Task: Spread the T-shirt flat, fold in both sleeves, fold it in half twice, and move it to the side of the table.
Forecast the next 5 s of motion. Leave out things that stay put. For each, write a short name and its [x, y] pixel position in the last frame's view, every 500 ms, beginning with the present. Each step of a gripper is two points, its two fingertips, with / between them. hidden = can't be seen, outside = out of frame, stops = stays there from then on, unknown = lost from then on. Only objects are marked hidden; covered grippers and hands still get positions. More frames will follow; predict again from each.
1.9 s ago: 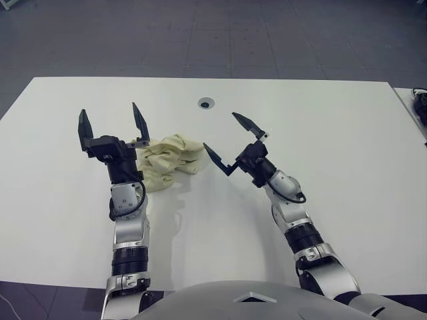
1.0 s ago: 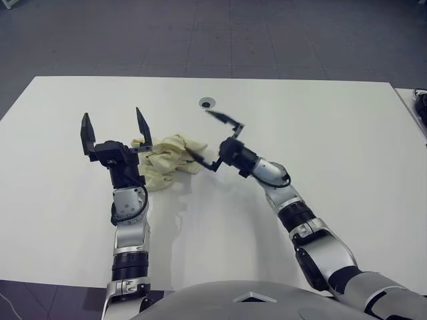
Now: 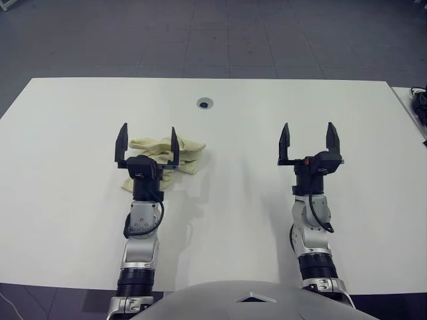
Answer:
left gripper: [125, 123]/[173, 127] [124, 125]/[171, 128] [123, 125]/[170, 129] [123, 125]/[170, 129] [122, 125]/[169, 129] [121, 125]/[168, 129] [119, 123]/[166, 125] [111, 121]/[158, 120] [107, 118]/[155, 116] [111, 117]/[157, 116] [113, 118]/[159, 117]
right gripper: [287, 123]/[330, 122] [287, 124]/[330, 123] [286, 128]/[330, 127] [286, 128]/[328, 127] [284, 128]/[327, 126] [283, 127]/[326, 126] [258, 137]/[298, 126] [214, 152]/[242, 127] [182, 159]/[198, 127] [178, 148]/[185, 130] [183, 143]/[183, 138]

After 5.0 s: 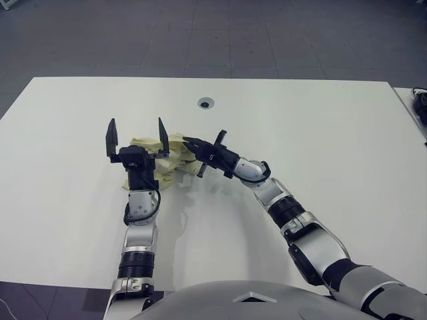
pale yellow T-shirt: [161, 161] [167, 162] [173, 164] [179, 166] [196, 184] [199, 188] [199, 188] [199, 188] [199, 188] [199, 188] [197, 182]
left gripper: [113, 118]/[159, 117] [125, 121]/[162, 133] [137, 124]/[165, 149] [149, 127]/[168, 165] [179, 125]/[190, 167] [223, 151]/[218, 191] [232, 164]/[225, 195] [233, 171]/[226, 193] [231, 181]/[226, 193] [225, 185]/[224, 189] [220, 167]/[220, 173]
right gripper: [183, 143]/[183, 138] [193, 159]/[192, 155] [203, 176]/[202, 171] [213, 193]/[211, 188] [231, 233]/[230, 228] [234, 240]/[233, 235] [233, 239]/[232, 234] [232, 239]/[230, 233] [231, 238]/[229, 233] [231, 238]/[230, 232] [233, 229]/[234, 224]

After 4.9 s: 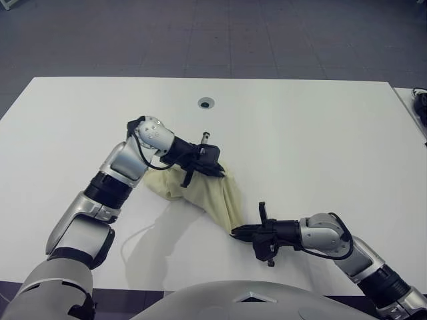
pale yellow T-shirt: [198, 183] [193, 175] [199, 187] [199, 191] [199, 191] [199, 191] [200, 189] [202, 174] [210, 149] [224, 140] [238, 130]
left gripper: [225, 171]/[224, 177] [201, 151]/[201, 157] [206, 193]/[205, 199] [209, 199]/[208, 207] [209, 200]/[208, 206] [209, 202]/[209, 206] [209, 196]/[209, 199] [200, 155]/[200, 158] [189, 100]/[190, 103] [197, 99]/[197, 102] [204, 98]/[205, 100]
right gripper: [231, 236]/[232, 231] [243, 203]/[244, 199] [244, 224]/[243, 220] [245, 227]/[244, 223] [245, 225]/[244, 221] [245, 224]/[244, 220] [245, 221]/[244, 217] [255, 190]/[256, 186] [273, 140]/[276, 137] [281, 125]/[283, 122] [289, 111]/[291, 107]

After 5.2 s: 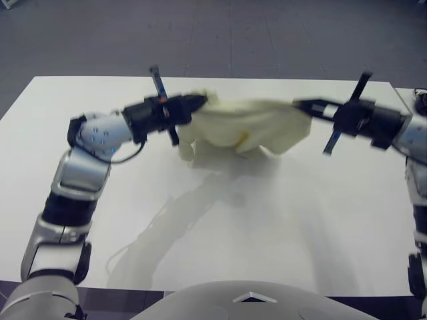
pale yellow T-shirt: [244, 127] [233, 157] [222, 187] [219, 199] [218, 206] stops
left gripper: [207, 97]/[207, 100] [203, 163]/[203, 166] [198, 229]/[198, 232] [197, 251]/[195, 260] [196, 263]/[192, 279] [181, 173]/[184, 202] [178, 142]/[176, 175] [177, 152]/[169, 188] [173, 165]/[164, 201] [170, 182]/[163, 206] [168, 193]/[165, 202]
right gripper: [292, 105]/[294, 101] [278, 170]/[279, 166] [264, 235]/[264, 231] [261, 260]/[260, 249] [261, 276]/[259, 255] [266, 215]/[275, 183] [263, 186]/[274, 151] [261, 187]/[269, 153] [261, 192]/[268, 158] stops

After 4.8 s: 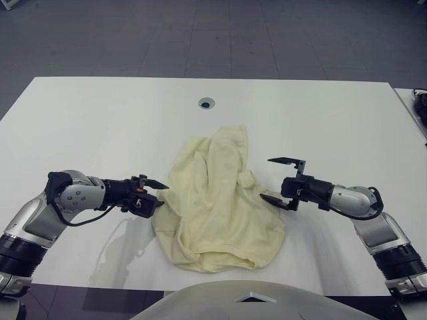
pale yellow T-shirt: [218, 206] [218, 206] [218, 206] [227, 202] [238, 212] [239, 220] [235, 219] stops
left gripper: [169, 188]/[165, 203] [167, 199]/[165, 202] [165, 197]/[163, 199] [146, 193]/[145, 196] [136, 214]/[136, 217] [128, 239]/[127, 241] [124, 240]/[123, 243] [125, 233]/[125, 238] [132, 203]/[133, 223] [164, 137]/[171, 168] [193, 110]/[200, 142]
right gripper: [260, 195]/[268, 160] [260, 195]/[268, 161] [259, 195]/[267, 161] [287, 205]/[292, 170] [310, 227]/[310, 189] [316, 237]/[314, 198] [310, 234]/[310, 196] [302, 229]/[305, 191] [291, 202]/[302, 163] [270, 163]/[285, 129] [254, 146]/[267, 115]

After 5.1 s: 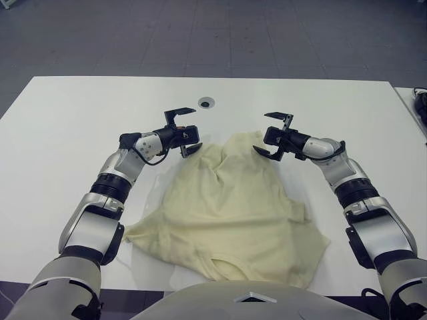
pale yellow T-shirt: [233, 217] [233, 217] [237, 213] [238, 216] [239, 218] [240, 218] [240, 211] [242, 201] [242, 197] stops
left gripper: [196, 111]/[203, 143] [199, 119]/[204, 150] [187, 115]/[193, 146] [188, 125]/[192, 156] [192, 137]/[193, 168] [197, 143]/[198, 175] [190, 120]/[193, 151] [186, 102]/[195, 134] [185, 81]/[199, 114] [198, 132]/[203, 169] [221, 157]/[215, 191]
right gripper: [252, 145]/[264, 115] [250, 147]/[256, 115] [271, 145]/[278, 115] [276, 157]/[283, 126] [280, 166]/[288, 134] [281, 165]/[289, 133] [281, 151]/[290, 120] [280, 140]/[291, 109] [280, 114]/[300, 81] [263, 173]/[272, 139] [253, 182]/[254, 149]

